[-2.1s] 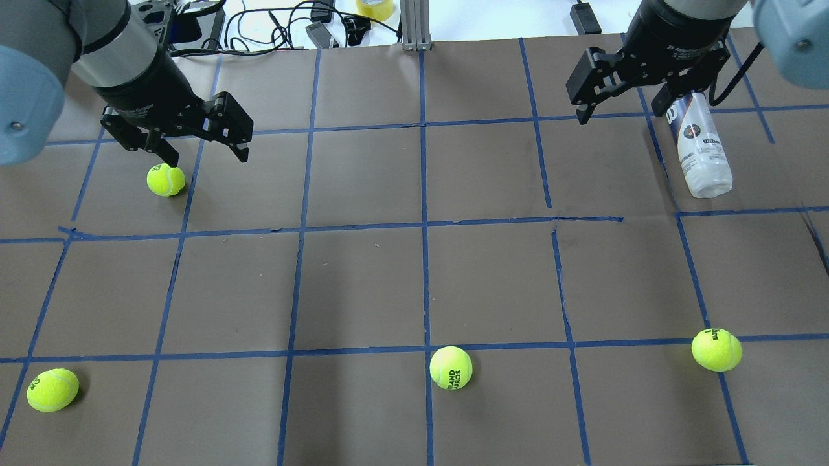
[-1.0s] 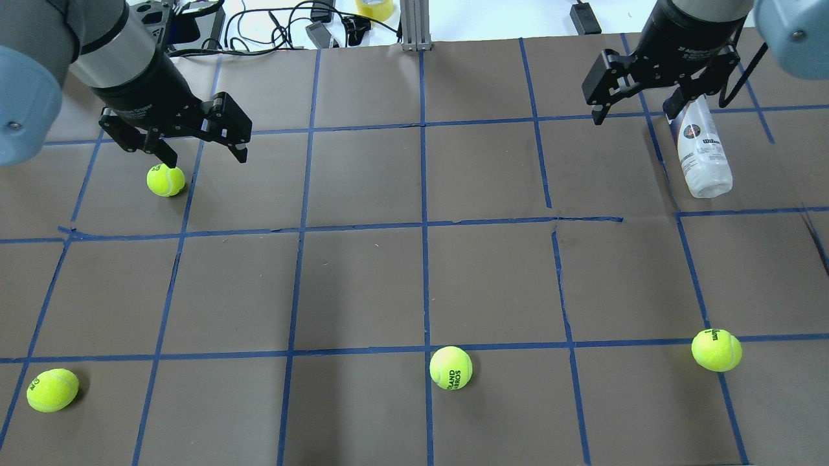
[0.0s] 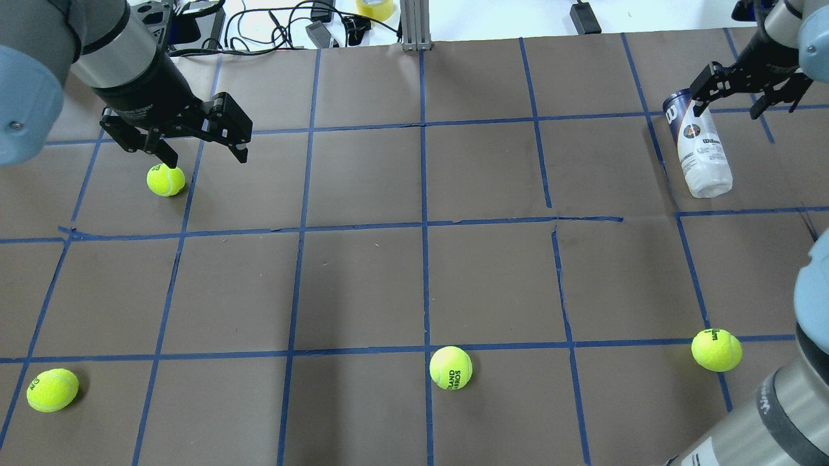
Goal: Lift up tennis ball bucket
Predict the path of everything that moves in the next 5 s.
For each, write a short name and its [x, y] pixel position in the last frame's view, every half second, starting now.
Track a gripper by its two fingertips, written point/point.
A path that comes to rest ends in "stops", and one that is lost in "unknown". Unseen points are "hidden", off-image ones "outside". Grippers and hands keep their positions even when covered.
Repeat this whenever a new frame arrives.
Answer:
white and navy tennis ball can: [698, 142] [698, 142] [698, 142] [698, 142] [698, 142] [692, 137] [669, 118] [602, 113] [507, 115] [444, 133] [412, 156]
robot's left gripper: [179, 164]/[243, 158] [179, 163]/[244, 158] [182, 164]/[246, 158] [182, 164]/[246, 158] [182, 164]/[246, 158] [183, 164]/[247, 158] [183, 164]/[247, 159] [182, 162]/[246, 157] [174, 158]/[238, 152] [155, 157]/[218, 148] [139, 158]/[202, 147]
robot's right gripper: [699, 112]/[752, 114] [684, 129]/[731, 129] [677, 145]/[721, 143] [674, 153]/[716, 152] [674, 153]/[715, 151] [679, 150]/[709, 148] [662, 129]/[694, 126] [591, 123]/[622, 115] [490, 135]/[518, 118] [434, 154]/[451, 128] [398, 183]/[404, 151]

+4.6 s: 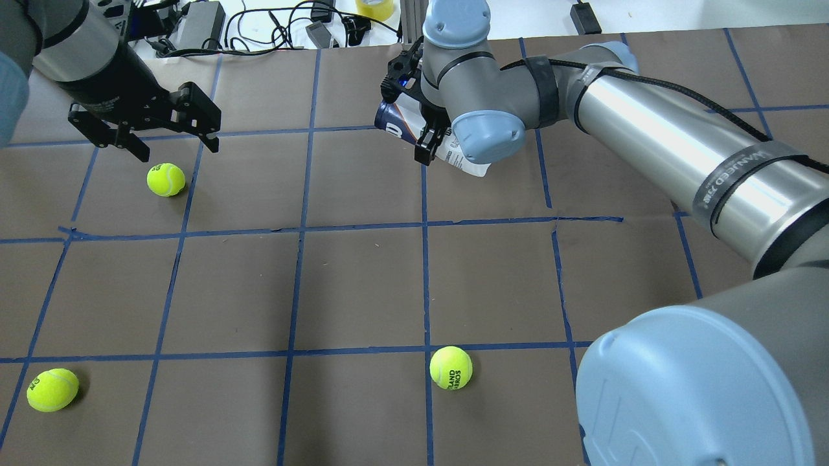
white and navy tennis ball can: [434, 136] [408, 159] [381, 183] [372, 192] [368, 194] [368, 194] [367, 206] [367, 219] [367, 237] [369, 258] [368, 254]
robot's left gripper: [151, 157]/[215, 148] [139, 158]/[202, 147] [139, 160]/[202, 149] [144, 164]/[206, 153] [145, 166]/[207, 155] [145, 167]/[207, 155] [160, 163]/[218, 151] [228, 159]/[273, 142] [278, 179]/[314, 159] [290, 198]/[325, 177] [298, 222]/[333, 200]
robot's right gripper: [429, 157]/[445, 129] [393, 188]/[397, 156] [380, 207]/[380, 174] [376, 213]/[376, 180] [370, 219]/[370, 179] [371, 187]/[374, 145] [426, 127]/[439, 82] [508, 92]/[533, 48] [552, 106]/[590, 68] [584, 124]/[642, 96] [598, 128]/[672, 113]

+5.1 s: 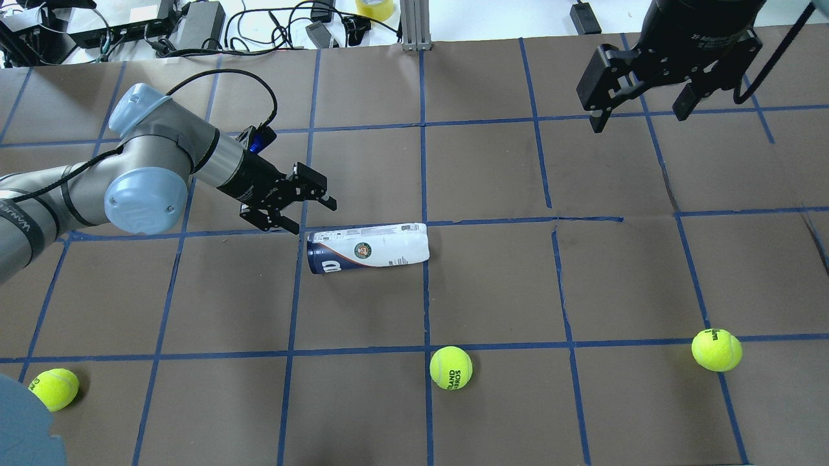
white and navy tennis ball can: [368, 249] [367, 231] [367, 231] [368, 233] [377, 230] [392, 226] stops
robot's left gripper: [300, 229]/[334, 206] [303, 238]/[337, 216] [306, 240]/[339, 217] [312, 242]/[345, 219] [322, 239]/[349, 220] [333, 214]/[333, 214] [330, 207]/[331, 206] [319, 222]/[346, 201] [333, 238]/[368, 212] [341, 243]/[377, 218] [339, 237]/[375, 213]
robot's right gripper: [597, 126]/[673, 115] [561, 139]/[643, 138] [571, 134]/[653, 136] [580, 97]/[659, 104] [596, 71]/[675, 80] [600, 75]/[679, 85] [599, 77]/[678, 87] [598, 82]/[676, 92] stops

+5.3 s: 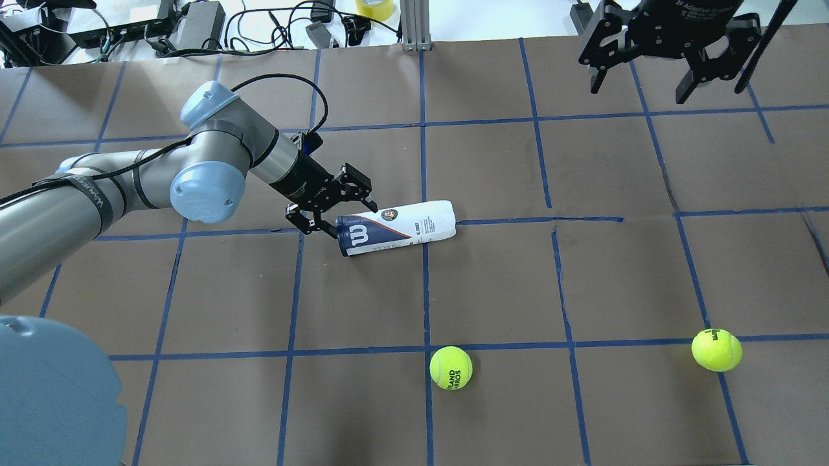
white and navy tennis ball can: [396, 228] [396, 228] [398, 227] [402, 227] [402, 224] [384, 208] [344, 183] [310, 161] [303, 140] [309, 127] [314, 127]
robot's left gripper: [339, 235]/[375, 210] [341, 235]/[376, 210] [344, 235]/[379, 211] [353, 234]/[377, 217] [360, 223]/[367, 218] [353, 193]/[355, 192] [328, 157]/[328, 157] [308, 128]/[308, 128] [302, 99]/[302, 99] [321, 95]/[321, 95] [336, 97]/[336, 97]
robot's right gripper: [597, 87]/[675, 97] [597, 88]/[675, 97] [597, 95]/[674, 104] [597, 96]/[675, 106] [598, 96]/[675, 106] [597, 97]/[674, 107] [597, 97]/[674, 106] [596, 97]/[674, 107] [596, 100]/[674, 110] [596, 106]/[674, 116] [597, 107]/[674, 117]

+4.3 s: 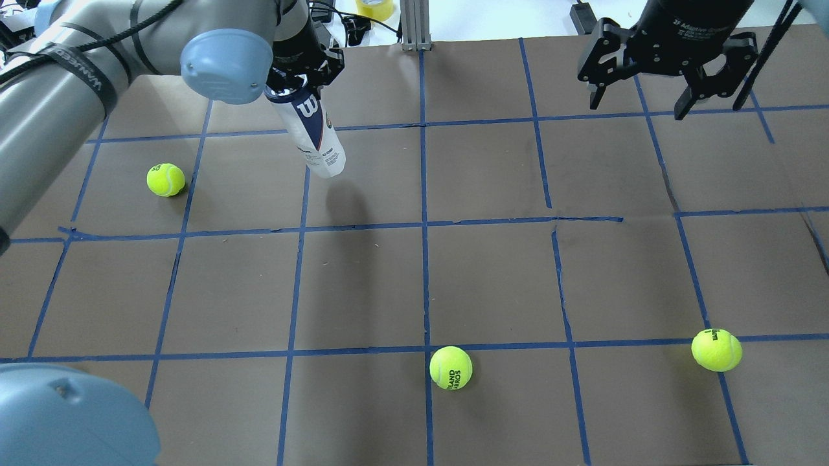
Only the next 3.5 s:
robot's left gripper: [313, 95]/[313, 95] [332, 93]/[332, 93] [336, 102]/[341, 101] [313, 98]/[363, 95] [289, 89]/[345, 83] [200, 88]/[264, 83] [169, 117]/[232, 108] [163, 137]/[225, 130]
robot's right gripper: [596, 103]/[674, 113] [596, 107]/[674, 117] [597, 107]/[674, 117] [595, 106]/[672, 116] [592, 103]/[670, 111] [575, 99]/[652, 104] stops

